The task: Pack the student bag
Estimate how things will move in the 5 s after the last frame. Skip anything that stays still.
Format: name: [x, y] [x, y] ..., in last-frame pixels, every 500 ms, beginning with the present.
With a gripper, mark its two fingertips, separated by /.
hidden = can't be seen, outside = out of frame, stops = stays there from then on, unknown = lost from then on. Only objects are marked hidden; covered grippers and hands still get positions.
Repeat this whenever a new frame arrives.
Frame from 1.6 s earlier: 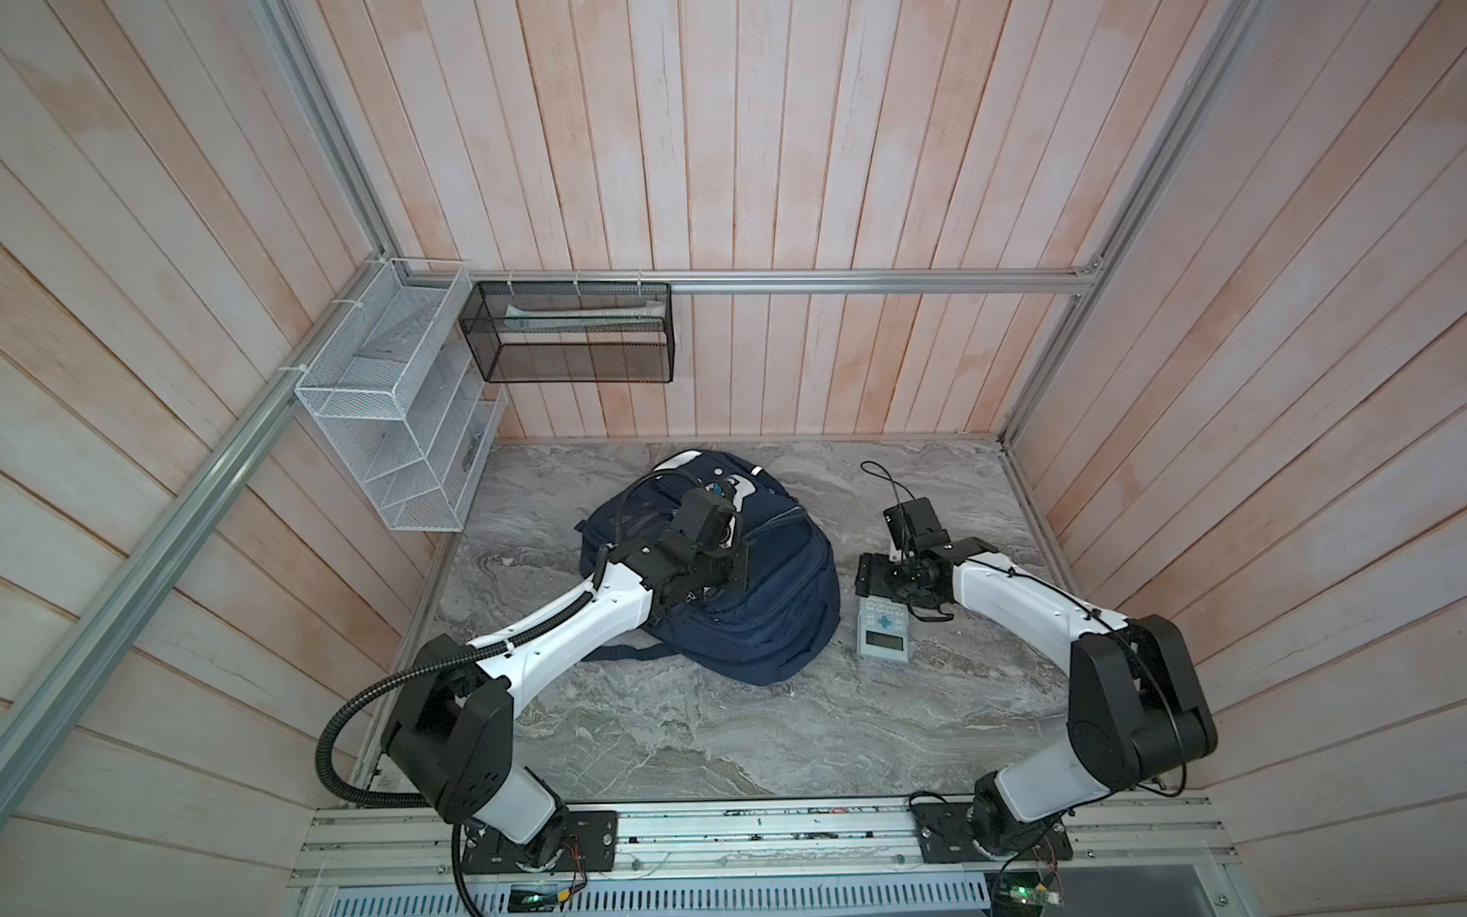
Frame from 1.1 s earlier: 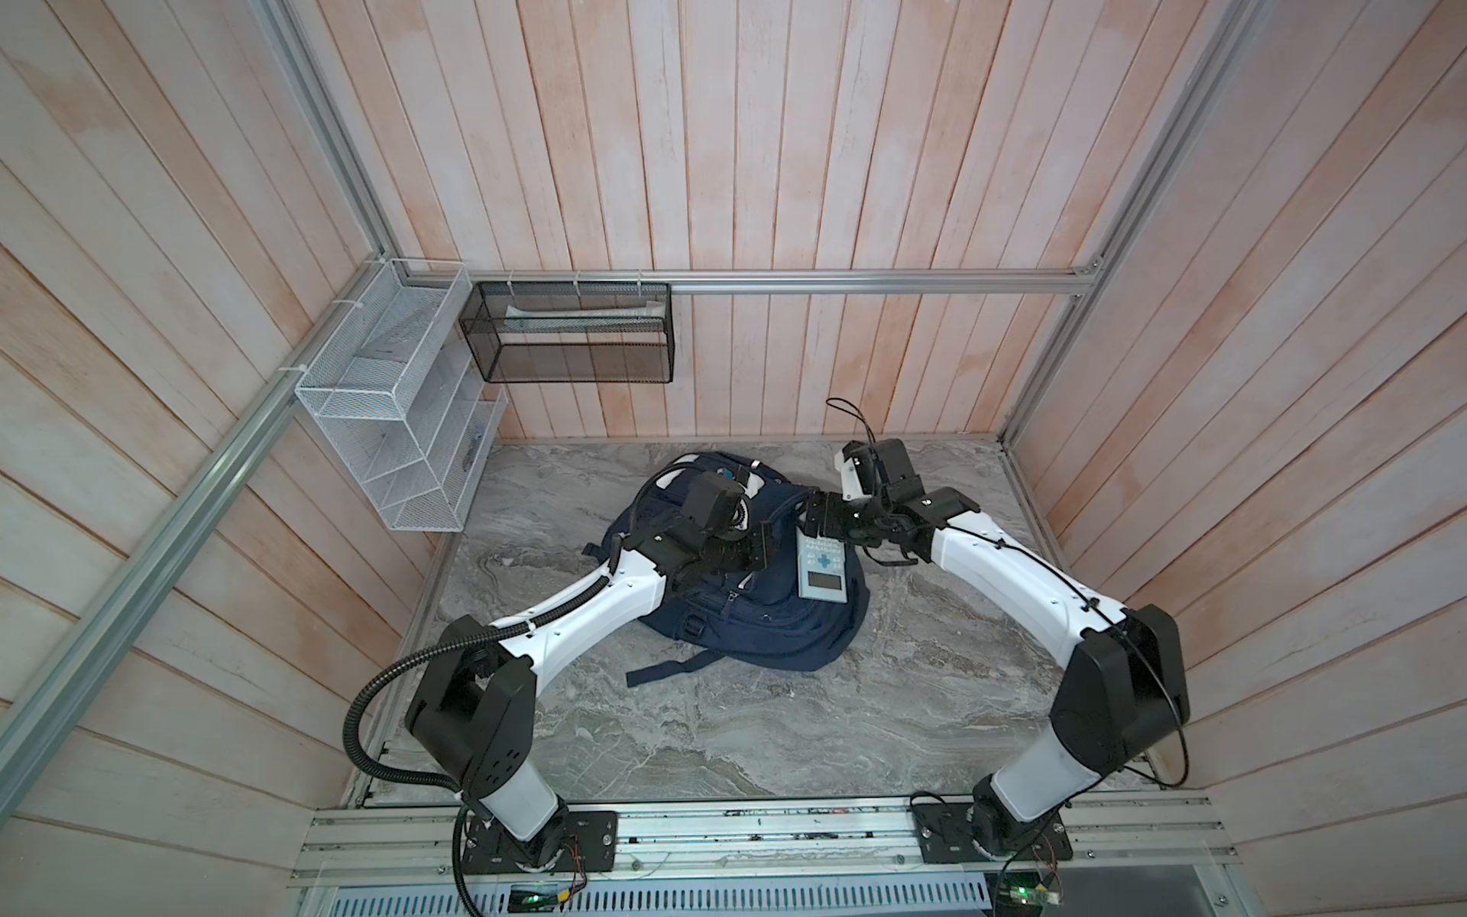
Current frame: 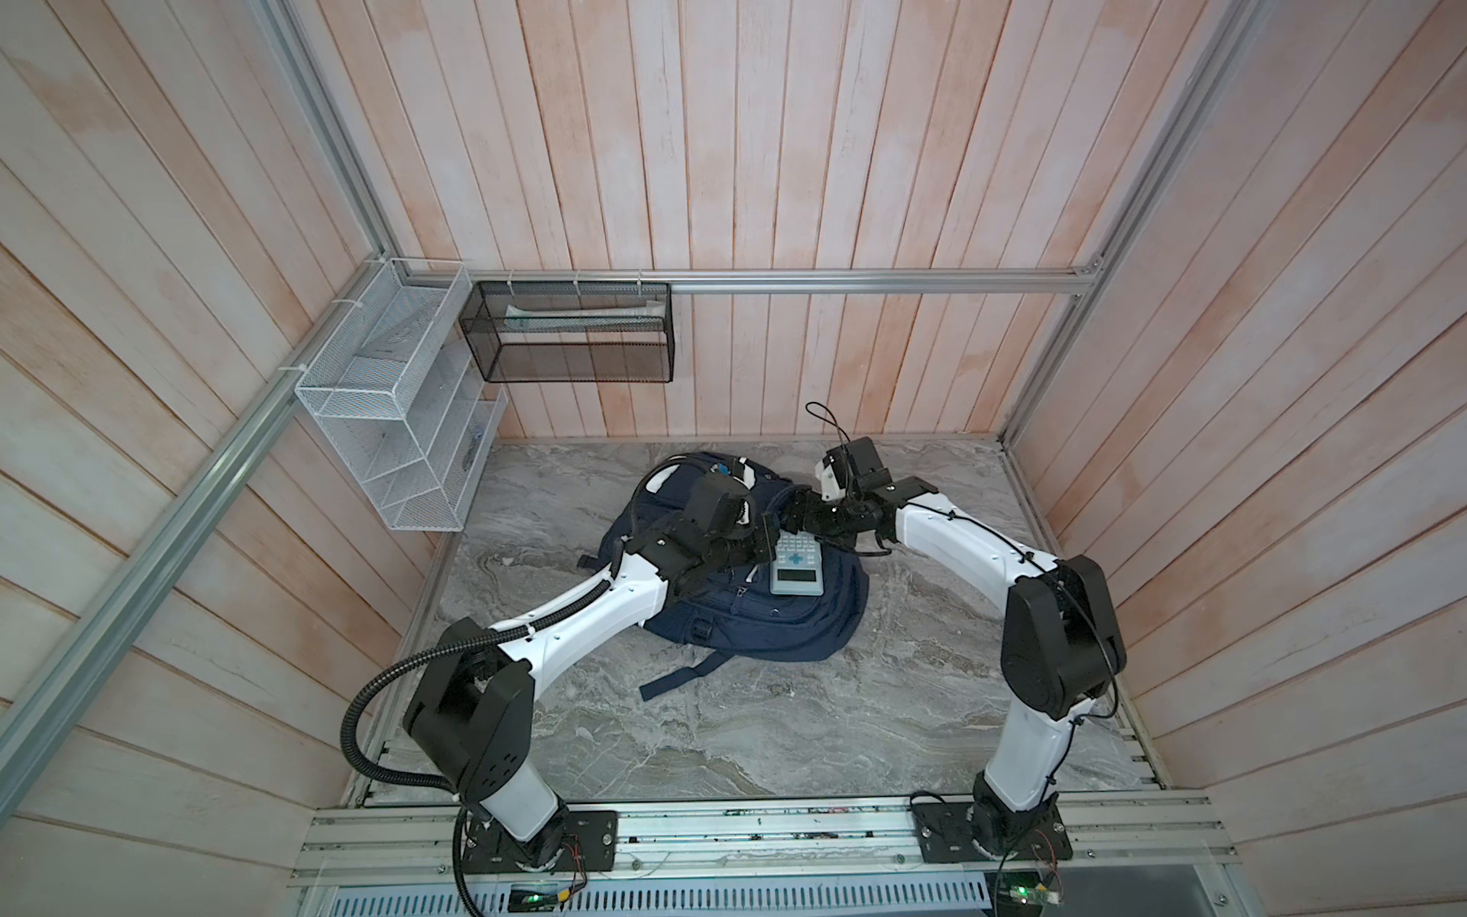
light blue calculator: [795, 564] [788, 566] [781, 568] [776, 573] [763, 571] hidden hidden hidden hidden hidden hidden
robot's left gripper: [779, 535]/[779, 535] [780, 535]/[781, 535] [784, 538]/[785, 538] [786, 544]/[787, 544] [777, 540]/[782, 539] [778, 532]/[801, 527] [709, 566]/[733, 559] [709, 571]/[730, 564] [703, 579]/[725, 572] [725, 587]/[729, 586] [720, 584]/[721, 584]
robot's right gripper: [776, 524]/[811, 537] [765, 524]/[783, 533] [766, 526]/[787, 539] [778, 561]/[793, 568] [757, 549]/[767, 555] [782, 566]/[803, 574] [772, 615]/[820, 606] [721, 623]/[749, 616] [737, 617]/[739, 616] [737, 620]/[739, 619] [786, 617]/[787, 616]

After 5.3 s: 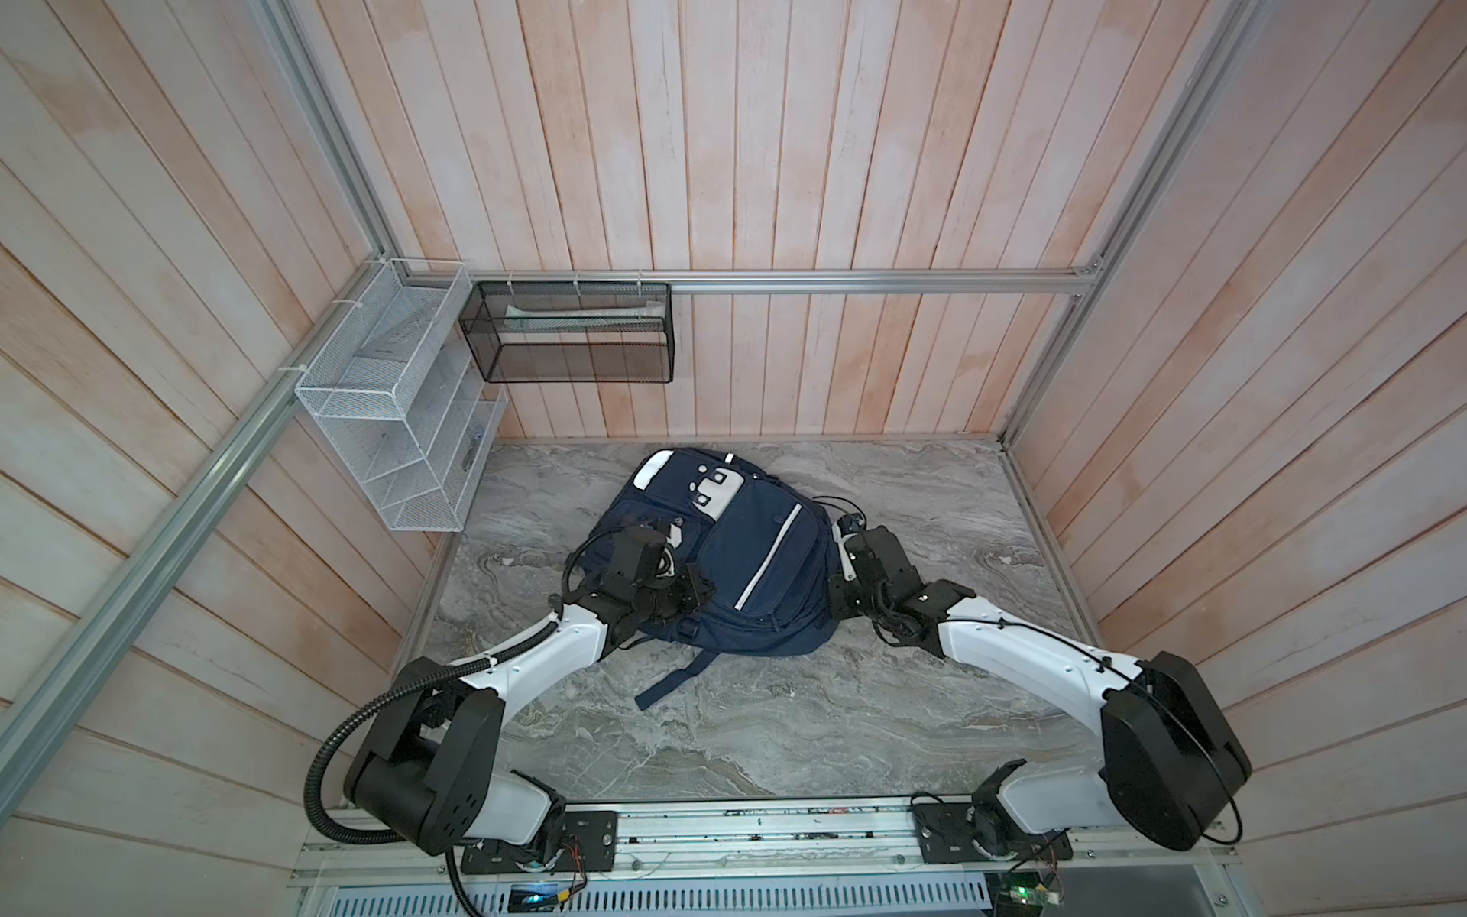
navy blue backpack: [720, 552] [720, 552] [720, 552] [716, 558] [717, 567] [733, 570] [745, 571] [747, 571] [735, 568] stops
robot's left gripper: [713, 589]/[714, 589] [713, 584]/[713, 584] [713, 585]/[713, 585] [706, 588]/[706, 588] [681, 583]/[681, 582] [641, 540]/[661, 529] [678, 599]/[696, 586] [681, 589]/[682, 589] [693, 588]/[693, 588] [670, 573]/[701, 566] [561, 540]/[610, 534]
robot's right gripper: [832, 582]/[833, 582] [768, 623]/[789, 610] [770, 625]/[777, 620] [800, 598]/[802, 597] [797, 590]/[799, 589] [711, 627]/[712, 626] [703, 630]/[705, 628] [758, 636]/[760, 635] [804, 584]/[806, 583] [848, 537]/[895, 533] [931, 554]/[981, 557]

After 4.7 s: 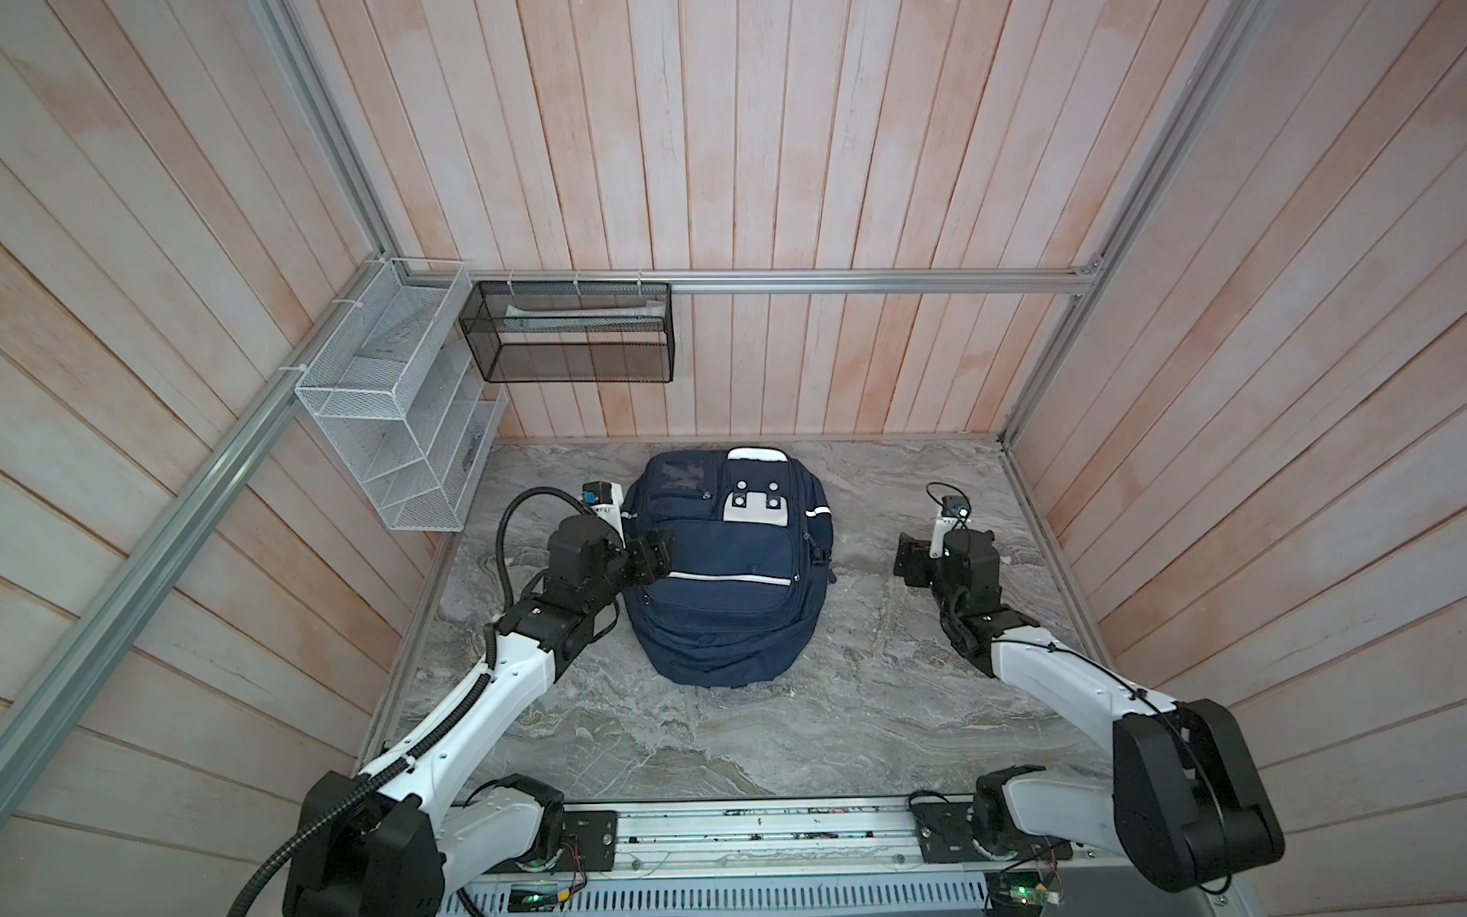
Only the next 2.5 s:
robot's left gripper: [632, 538]/[672, 533] [528, 560]/[576, 551] [542, 565]/[595, 562] stops
robot's right gripper: [901, 536]/[950, 540] [938, 549]/[987, 554] [938, 554]/[994, 561] [936, 554]/[992, 561] [929, 545]/[987, 542] [932, 553]/[988, 558]

